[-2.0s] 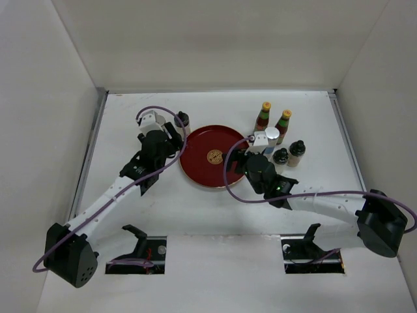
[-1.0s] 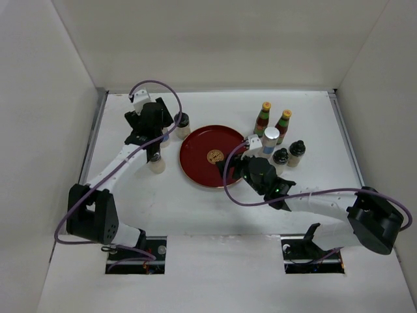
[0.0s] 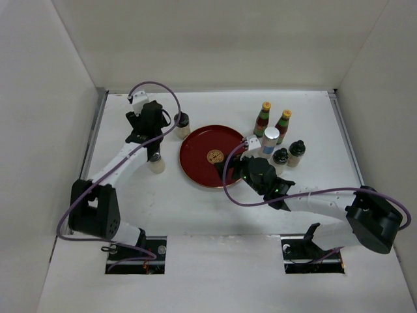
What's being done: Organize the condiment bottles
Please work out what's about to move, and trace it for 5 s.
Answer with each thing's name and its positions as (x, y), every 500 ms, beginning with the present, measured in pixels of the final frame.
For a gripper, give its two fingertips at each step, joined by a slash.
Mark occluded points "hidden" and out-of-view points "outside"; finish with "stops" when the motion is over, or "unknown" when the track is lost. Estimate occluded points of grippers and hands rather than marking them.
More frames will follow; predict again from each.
silver-lid jar with blue label: hidden (185, 122) (204, 135) (206, 132) stops
black-cap white shaker: (182, 125) hidden (182, 125) (182, 125) (182, 125) (182, 125) hidden hidden (190, 138) (192, 142) (193, 145)
robot's left gripper: (145, 122)/(157, 116) (171, 113)/(185, 109) (196, 125)/(208, 123) (200, 120)/(216, 118) (180, 107)/(197, 103) (175, 123)/(191, 119) (175, 118)/(190, 115) (174, 121)/(186, 118) (171, 124)/(184, 121) (185, 138)/(198, 136) (183, 138)/(201, 136)
robot's right gripper: (215, 164)/(231, 159) (235, 155)/(241, 155) (238, 153)/(245, 153) (236, 153)/(248, 154) (236, 153)/(248, 154) (234, 154)/(248, 155) stops

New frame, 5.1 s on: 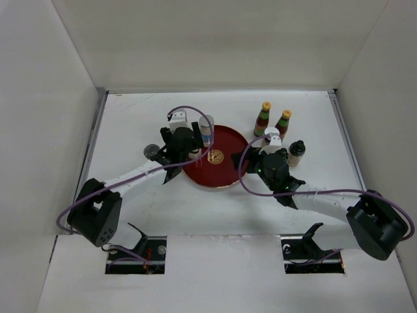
clear-top salt grinder: (155, 160) hidden (155, 160) (167, 159) (180, 159) (193, 158) stops
robot's left gripper: (181, 137)/(198, 134) (142, 143)/(159, 134) (147, 155)/(162, 148) (156, 151)/(170, 147) (184, 149)/(198, 147) (189, 150)/(203, 149) (187, 152)/(204, 151) (176, 145)/(191, 142) (160, 152)/(164, 150) (160, 154)/(167, 150) (161, 154)/(169, 150)
robot's right gripper: (232, 155)/(248, 155) (232, 155)/(248, 155) (231, 155)/(248, 156) (230, 157)/(247, 157) (231, 157)/(246, 157) (238, 155)/(240, 155) (237, 153)/(245, 153) (242, 148)/(243, 148) (253, 110)/(257, 111) (259, 104)/(276, 107) (262, 104)/(273, 106)

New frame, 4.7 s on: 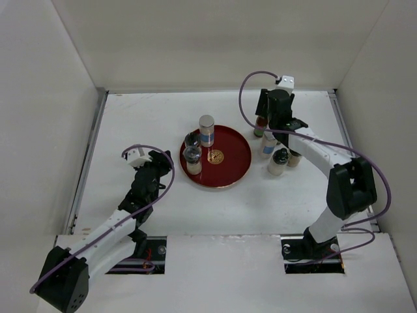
yellow-cap sauce bottle: (263, 119) (263, 119) (262, 117) (244, 122) (227, 127) stops
yellow-cap sauce bottle: hidden (282, 127) (282, 127) (282, 127) (282, 127) (282, 127) (282, 127) (282, 127) (282, 127) (281, 122) (256, 120)
robot's right gripper: (262, 104)/(278, 106) (263, 104)/(272, 105) (261, 103)/(270, 103) (238, 104)/(247, 103) (224, 113)/(233, 112) (221, 107)/(238, 106) (285, 91)/(299, 96) (284, 104)/(297, 109) (281, 110)/(290, 113) (282, 105)/(291, 107) (257, 97)/(267, 98)

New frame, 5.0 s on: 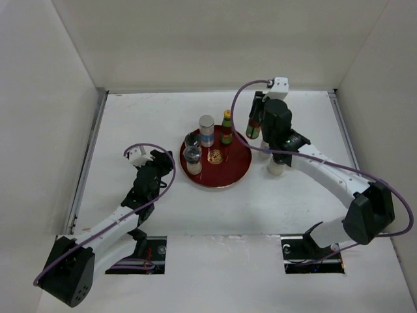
yellow-cap sauce bottle: (255, 120) (228, 136) (213, 144) stops
silver-lid jar with blue label: (269, 142) (269, 142) (269, 142) hidden (269, 142) (269, 142) (254, 140) (240, 140) stops
robot's right gripper: (255, 100)/(265, 100) (218, 125)/(227, 123) (208, 129)/(217, 127) (203, 126)/(220, 122) (260, 117)/(280, 120) (265, 129)/(279, 131) (254, 119)/(270, 120) (233, 130)/(248, 129) (254, 122)/(276, 125) (273, 150)/(293, 156) (272, 153)/(287, 156)

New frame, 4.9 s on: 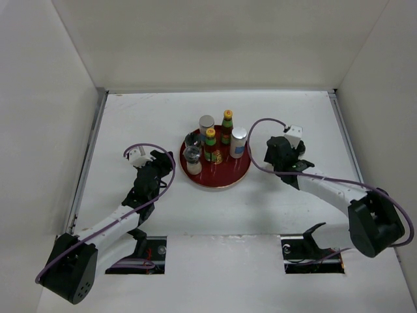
black-cap white shaker: (278, 162) (234, 165) (213, 167) stops
black-cap tan spice shaker: (295, 153) (295, 153) (295, 153) (295, 153) hidden hidden (247, 158) (233, 162) stops
robot's left gripper: (163, 157)/(171, 152) (163, 158)/(171, 153) (163, 157)/(171, 152) (163, 157)/(171, 152) (164, 157)/(172, 152) (164, 157)/(172, 152) (161, 156)/(169, 151) (160, 158)/(169, 152) (152, 162)/(167, 150) stops
robot's right gripper: (272, 152)/(287, 156) (226, 151)/(242, 149) (203, 161)/(221, 157) (249, 132)/(270, 135) (289, 136)/(310, 145) (288, 142)/(303, 148) (240, 152)/(257, 152) (225, 156)/(242, 153) (240, 134)/(263, 136) (278, 144)/(295, 156) (274, 145)/(290, 157)

